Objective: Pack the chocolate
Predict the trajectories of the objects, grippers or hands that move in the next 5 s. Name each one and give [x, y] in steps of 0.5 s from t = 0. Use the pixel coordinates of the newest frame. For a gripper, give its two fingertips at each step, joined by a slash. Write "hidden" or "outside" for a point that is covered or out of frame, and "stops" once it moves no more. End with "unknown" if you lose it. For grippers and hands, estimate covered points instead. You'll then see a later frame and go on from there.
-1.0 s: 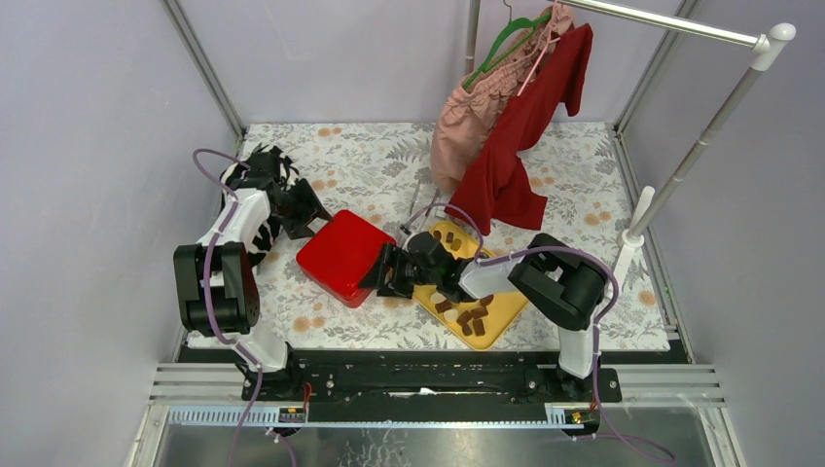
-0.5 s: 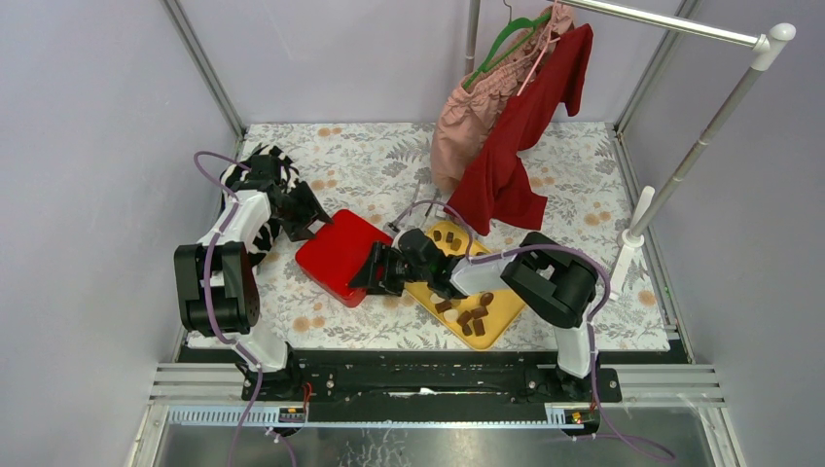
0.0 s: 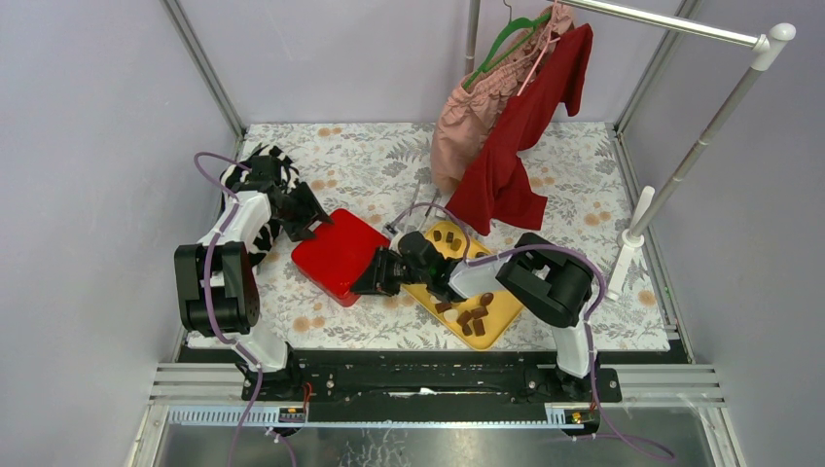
robot's left gripper: [316, 234]/[331, 221] [313, 233]/[329, 220] [303, 229]/[319, 215] [299, 230]/[316, 217] [305, 216]/[323, 203] [312, 228]/[330, 218] [307, 255]/[325, 248] [318, 259]/[328, 256] [332, 273]/[335, 272] [326, 241]/[330, 240] [331, 258]/[335, 256]
robot's right gripper: [351, 289]/[355, 290] [352, 294]/[369, 301] [339, 276]/[359, 285] [350, 285]/[370, 293] [385, 234]/[389, 234] [372, 236]/[372, 236] [374, 243]/[374, 243] stops

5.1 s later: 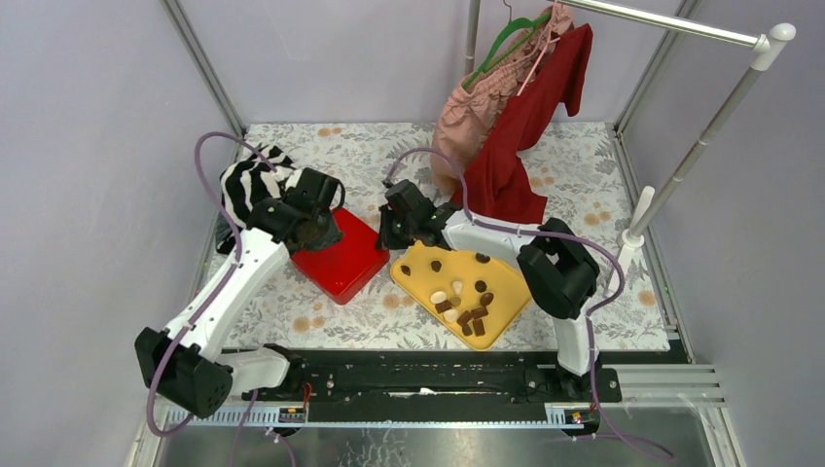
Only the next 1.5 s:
robot's left gripper: [329, 241]/[334, 239] [317, 229]/[322, 226] [301, 191]/[328, 179] [290, 201]/[325, 188]
robot's right gripper: [376, 246]/[376, 246] [375, 220]/[375, 220] [377, 207]/[396, 204] [472, 243]/[509, 240]

